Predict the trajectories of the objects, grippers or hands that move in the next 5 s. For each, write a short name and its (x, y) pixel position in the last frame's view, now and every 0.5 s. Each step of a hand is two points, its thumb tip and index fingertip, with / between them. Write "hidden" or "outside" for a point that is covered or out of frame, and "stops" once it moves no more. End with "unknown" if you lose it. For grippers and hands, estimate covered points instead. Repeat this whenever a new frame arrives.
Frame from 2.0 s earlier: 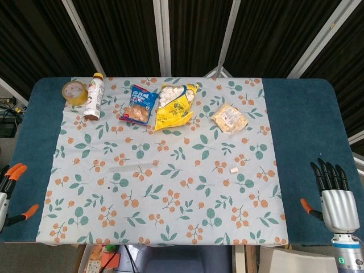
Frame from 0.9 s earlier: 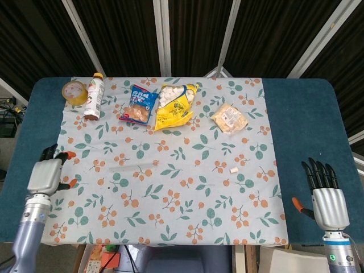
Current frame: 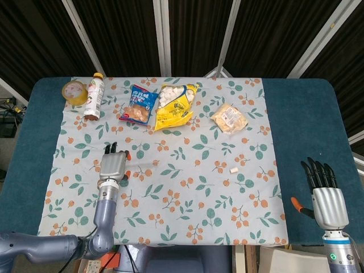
clear glass test tube: (134, 168) (134, 168) (134, 168) (134, 168) (137, 162) (141, 154) (143, 147) (142, 142) stops
left robot hand: (129, 172)/(130, 159) (132, 172)/(132, 163) (132, 173)/(132, 165) (134, 173)/(133, 167) (135, 167)/(135, 160) (138, 159)/(138, 152) (139, 151)/(139, 144) (138, 146)/(138, 139) (137, 148)/(138, 140) stops
right robot hand: (292, 198)/(301, 162) (292, 198)/(303, 162) (292, 198)/(303, 162) (293, 198)/(304, 162) (292, 198)/(303, 161) (286, 194)/(295, 158) (269, 187)/(274, 155) (254, 183)/(253, 161) (246, 177)/(244, 160) (243, 174)/(241, 161) (239, 174)/(237, 163)

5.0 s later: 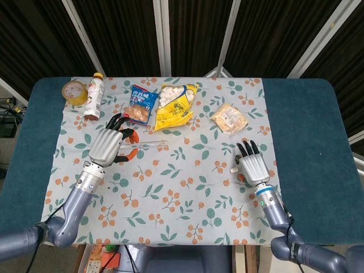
clear glass test tube: (141, 145) (139, 143) (138, 142) (137, 142) (139, 142) (146, 143) (159, 143) (157, 140) (160, 142) stops
small white stopper: (234, 170) (234, 170) (234, 169) (233, 170) (236, 162) (241, 152) hidden hidden hidden hidden hidden
left robot hand: (137, 149)/(138, 142) (135, 147)/(136, 140) (133, 147)/(134, 139) (133, 146)/(133, 139) (135, 146)/(135, 139) (143, 147)/(143, 140) (156, 147)/(156, 140) (155, 144)/(155, 138) (158, 146)/(158, 139) stops
right robot hand: (239, 174)/(237, 163) (236, 173)/(234, 165) (237, 172)/(235, 165) (236, 173)/(234, 166) (238, 165)/(237, 159) (242, 149)/(240, 142) (241, 135)/(237, 126) (236, 136)/(233, 128) (218, 138)/(214, 130) (206, 136)/(202, 127) (202, 134)/(198, 126)

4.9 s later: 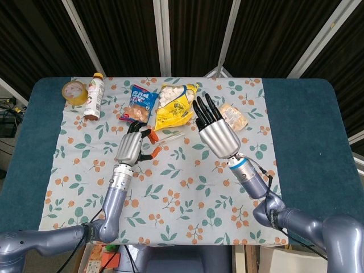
clear glass test tube: (160, 142) (163, 143) (165, 145) (167, 146) (169, 146) (170, 147) stops
left robot hand: (159, 147)/(158, 140) (161, 148)/(159, 141) (163, 150)/(163, 143) (165, 150)/(164, 144) (167, 151)/(165, 145) (168, 151)/(167, 145) (169, 152)/(168, 145) stops
right robot hand: (203, 134)/(198, 126) (198, 135)/(195, 128) (198, 136)/(195, 129) (198, 138)/(194, 131) (198, 138)/(194, 132) stops

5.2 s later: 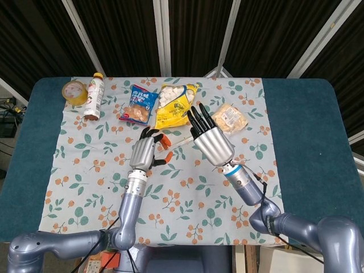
clear glass test tube: (173, 147) (173, 147) (175, 146) (175, 146) (172, 145) (166, 148) (162, 159) (162, 167) (159, 172) (156, 173) (156, 173)
small white stopper: (194, 138) (194, 138) (195, 138) hidden (195, 135) (189, 141) (186, 157) (186, 167) (183, 170) (181, 172) (181, 172)
left robot hand: (172, 152)/(170, 145) (172, 151)/(171, 144) (173, 151)/(173, 144) (175, 151)/(174, 143) (171, 150)/(169, 143) (163, 153)/(162, 146) (158, 162)/(158, 156) (158, 170)/(159, 164) (156, 175)/(158, 165) (144, 174)/(148, 142) (118, 167)/(117, 131)
right robot hand: (197, 141)/(193, 134) (197, 141)/(193, 134) (197, 140)/(193, 134) (197, 142)/(184, 121) (206, 141)/(189, 115) (216, 135)/(202, 108) (223, 133)/(208, 105) (223, 134)/(209, 106) (224, 137)/(209, 107) (237, 143)/(225, 109) (265, 153)/(268, 116)

